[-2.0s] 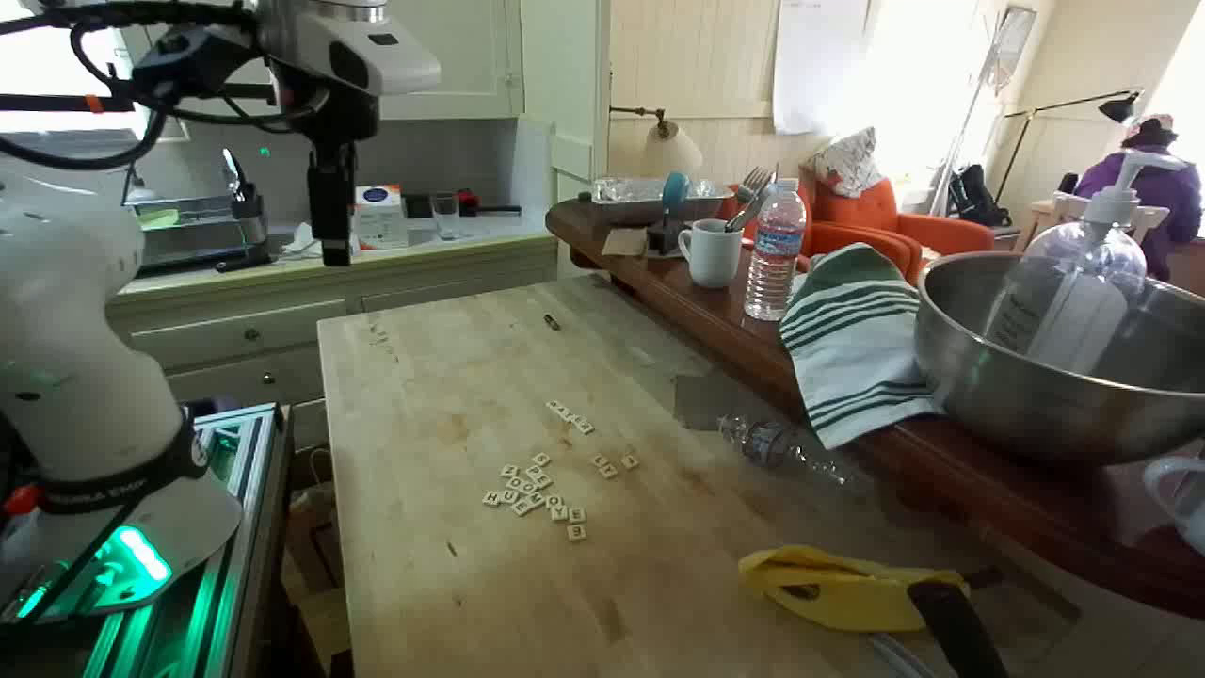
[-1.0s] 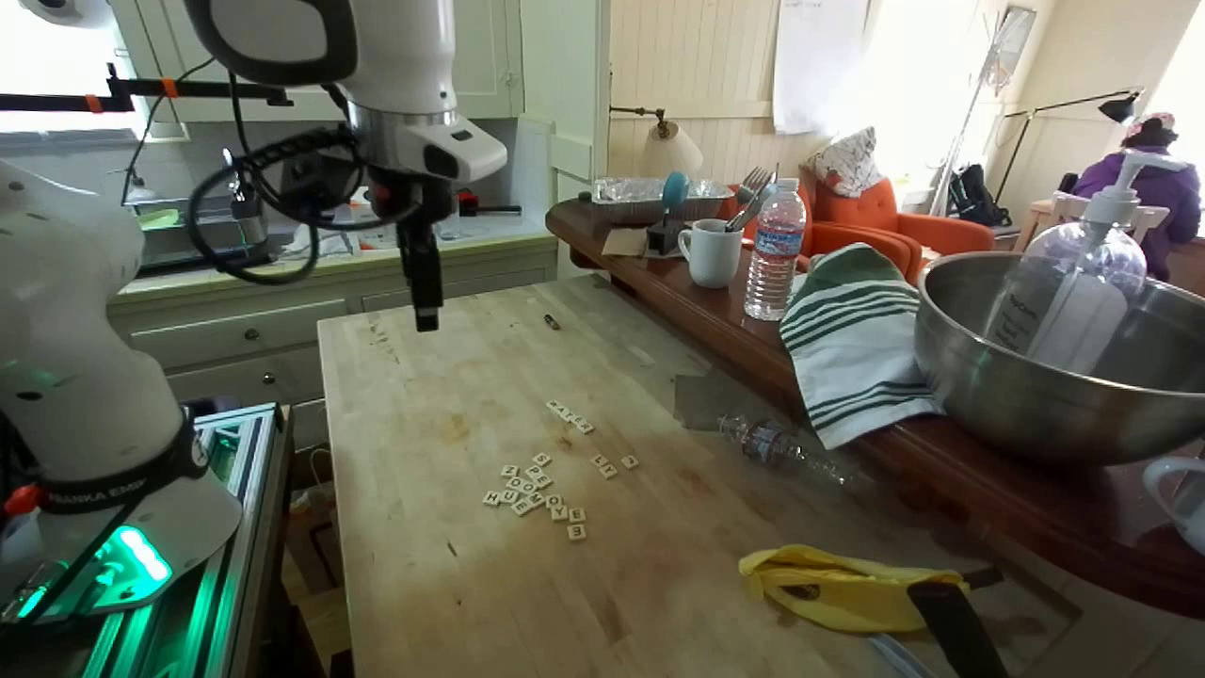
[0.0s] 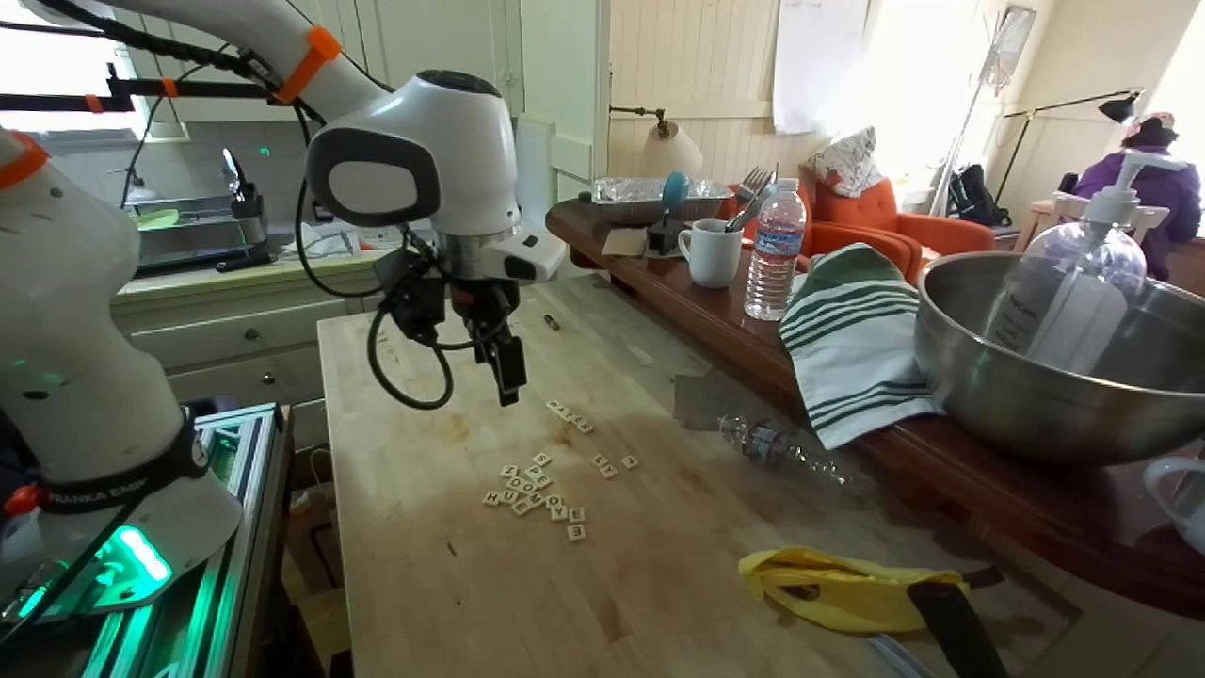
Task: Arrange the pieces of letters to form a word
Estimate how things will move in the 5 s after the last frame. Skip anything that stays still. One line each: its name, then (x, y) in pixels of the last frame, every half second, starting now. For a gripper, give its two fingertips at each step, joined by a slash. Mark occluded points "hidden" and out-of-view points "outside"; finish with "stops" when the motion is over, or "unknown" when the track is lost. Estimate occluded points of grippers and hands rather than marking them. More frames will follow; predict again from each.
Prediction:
gripper: (509, 402)/(485, 364) (505, 420)/(482, 382) (519, 448)/(509, 431) (531, 443)/(530, 443) (534, 448)/(534, 448) stops

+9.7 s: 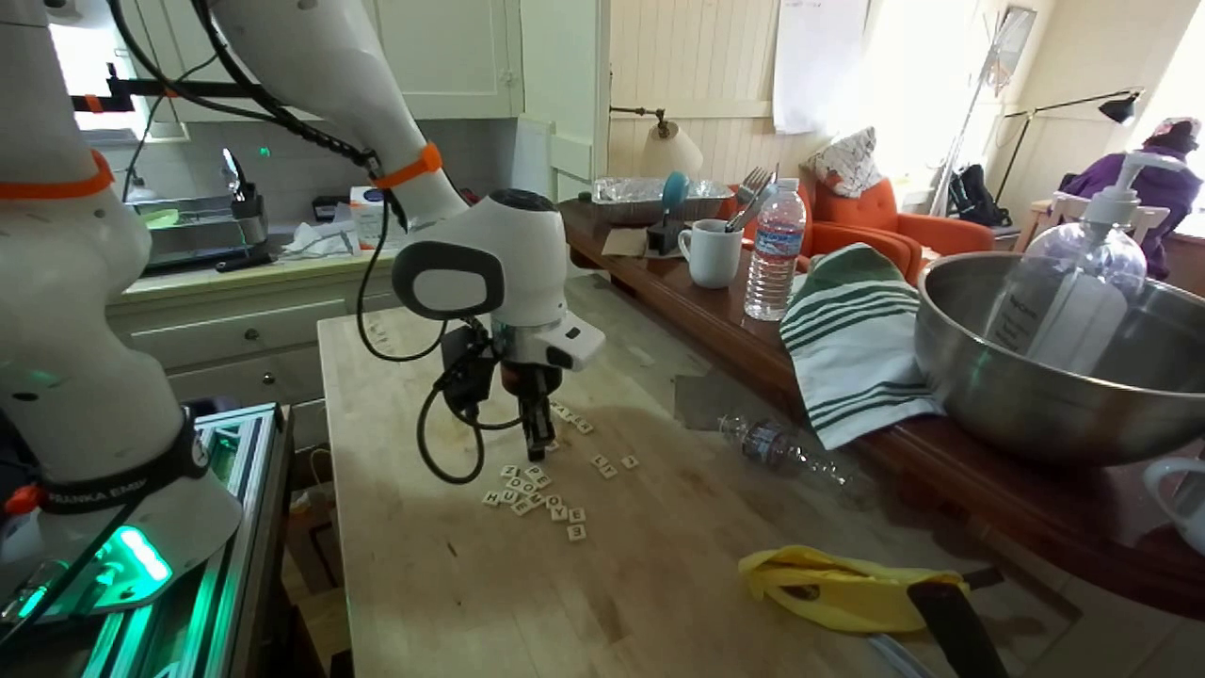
gripper: (536, 457)/(536, 456) (540, 463)/(540, 462) (546, 459)/(546, 459) (550, 446)/(549, 446) (553, 442)/(553, 442) (549, 441)/(549, 441) (551, 442)/(551, 442) (553, 444)/(553, 444) (555, 450)/(555, 450) (552, 454)/(551, 454) (554, 436)/(554, 436)

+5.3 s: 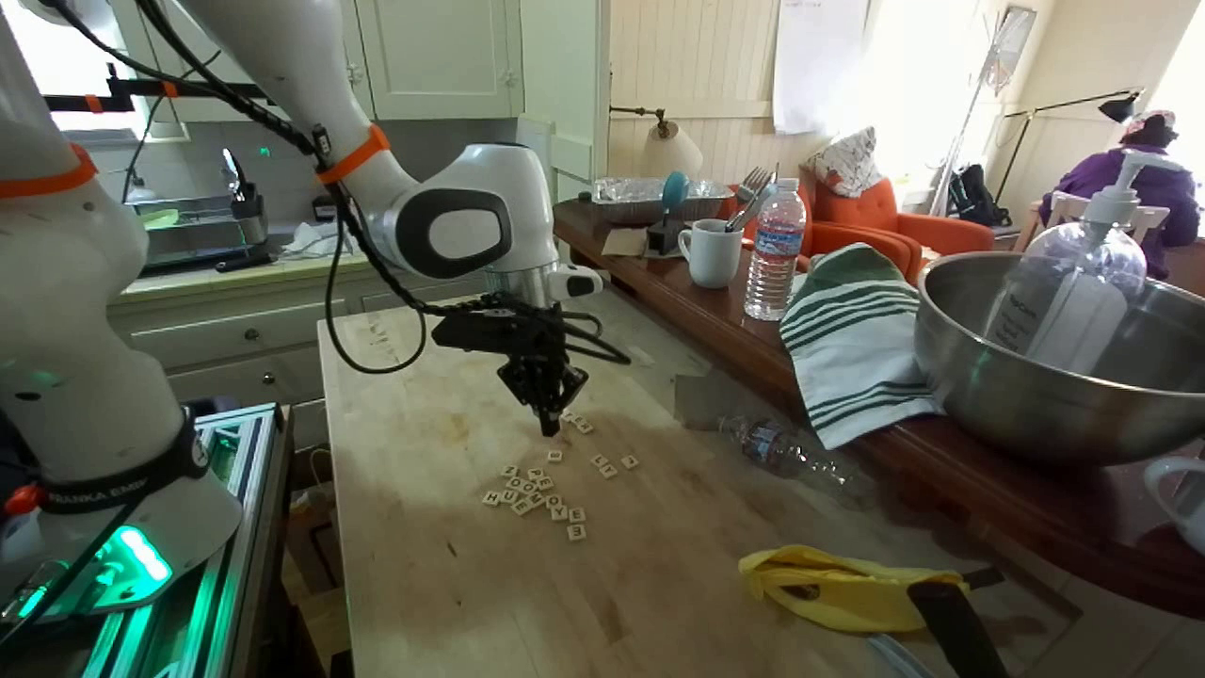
small cream letter tile: (554, 456) (556, 456) (559, 456) (565, 454) (574, 452) (579, 449) stops
gripper: (552, 433)/(552, 433) (551, 437)/(550, 436) (557, 450)/(556, 450) (564, 454)/(564, 454) (577, 450)/(577, 450) (586, 446)/(585, 446) (587, 443)/(587, 443) (593, 440)/(593, 440) (582, 440)/(582, 440) stops

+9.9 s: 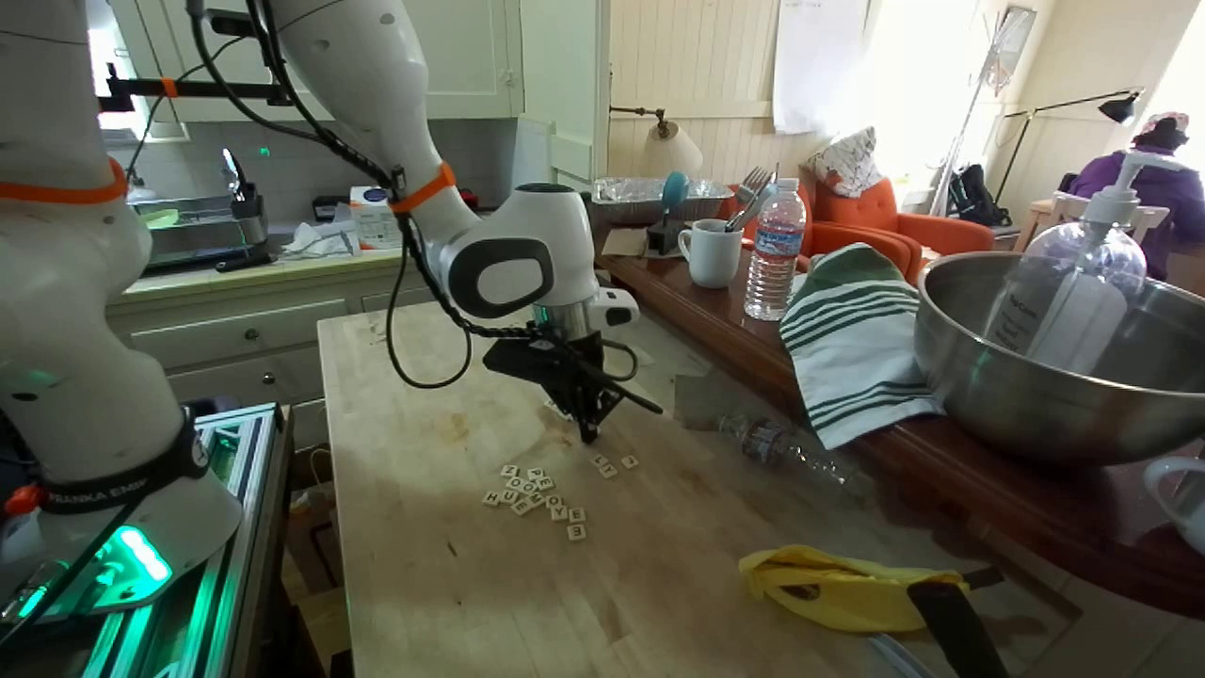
gripper: (590, 439)/(590, 439) (592, 436)/(592, 436) (597, 432)/(597, 432) (596, 437)/(596, 437) (598, 436)/(598, 436) (599, 433)/(598, 433) (599, 433)/(598, 433) (605, 419)/(605, 419) (593, 409)/(579, 405) (595, 404)/(559, 388) (598, 403)/(557, 384)

